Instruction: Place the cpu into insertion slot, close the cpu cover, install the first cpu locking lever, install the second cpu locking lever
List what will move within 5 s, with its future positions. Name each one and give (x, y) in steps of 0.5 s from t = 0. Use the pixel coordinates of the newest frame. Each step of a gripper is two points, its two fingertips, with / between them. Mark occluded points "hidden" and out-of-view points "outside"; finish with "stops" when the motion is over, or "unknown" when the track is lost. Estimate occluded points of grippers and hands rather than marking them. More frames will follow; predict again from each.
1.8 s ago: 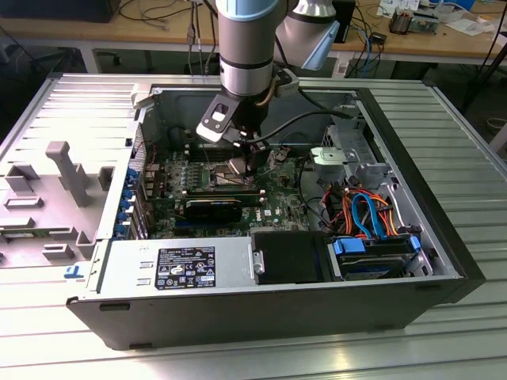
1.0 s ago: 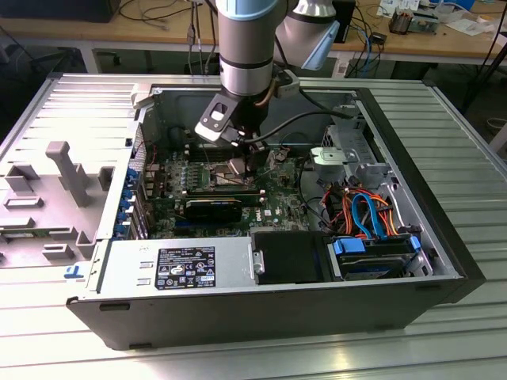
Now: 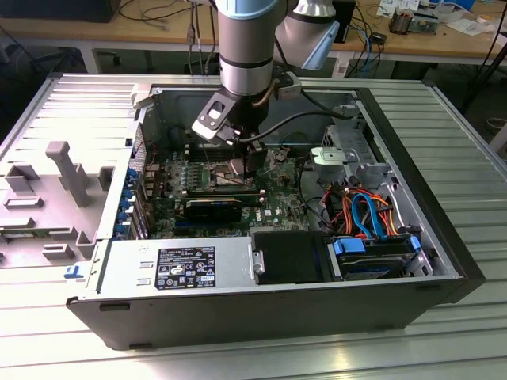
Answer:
gripper: (248, 175)/(240, 160) (248, 175)/(241, 160) (247, 175)/(241, 160) (247, 175)/(241, 159) (247, 175)/(241, 159) (247, 175)/(241, 159) (246, 174)/(241, 158) (244, 173)/(240, 158) (241, 175)/(239, 159) (235, 174)/(233, 159) (233, 175)/(231, 160)

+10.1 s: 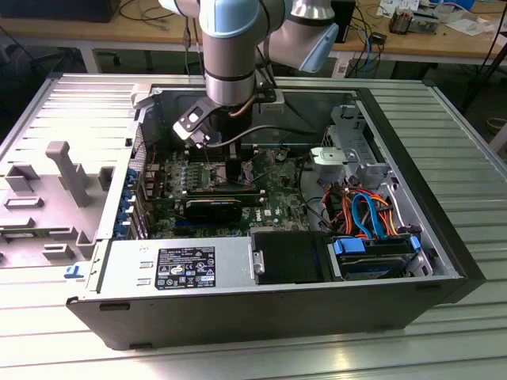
gripper: (232, 180)/(231, 162) (232, 175)/(231, 157) (233, 170)/(231, 151) (233, 167)/(231, 154) (235, 162)/(235, 160) (237, 161)/(237, 161) (237, 162)/(237, 161) (238, 159)/(237, 159) (238, 152)/(238, 152) stops

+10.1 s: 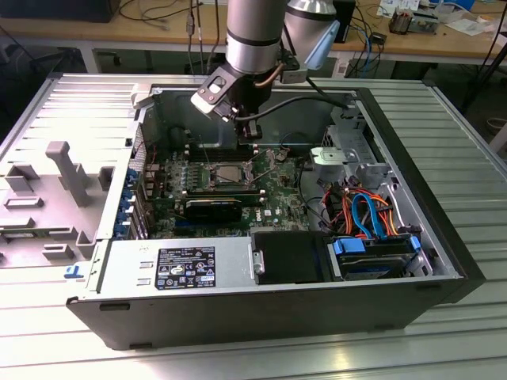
gripper: (242, 149)/(241, 149) (245, 149)/(244, 148) (247, 147)/(247, 147) (254, 145)/(254, 145) (262, 145)/(262, 145) (275, 144)/(274, 144) (280, 147)/(279, 146) (283, 150)/(283, 150) (283, 155)/(283, 154) (274, 155)/(274, 155) (264, 155)/(264, 155)

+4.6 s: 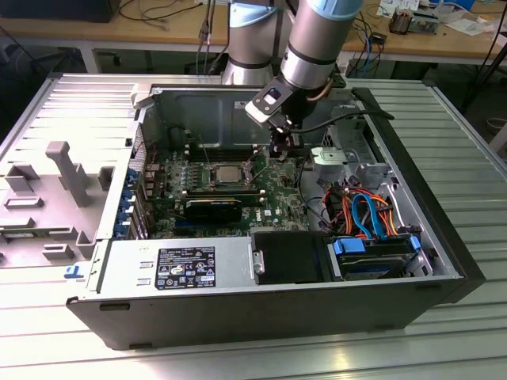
metal CPU cover frame: (258, 164) (253, 163) (247, 162) (242, 166) (236, 169) (231, 173) stops
gripper: (272, 155)/(272, 155) (261, 155)/(261, 155) (252, 156)/(252, 155) (246, 156)/(246, 156) (235, 159)/(234, 158) (230, 161)/(230, 160) (228, 163)/(228, 163) (226, 167)/(226, 166) (221, 170)/(221, 170) (220, 173)/(220, 172) (220, 175)/(220, 175)

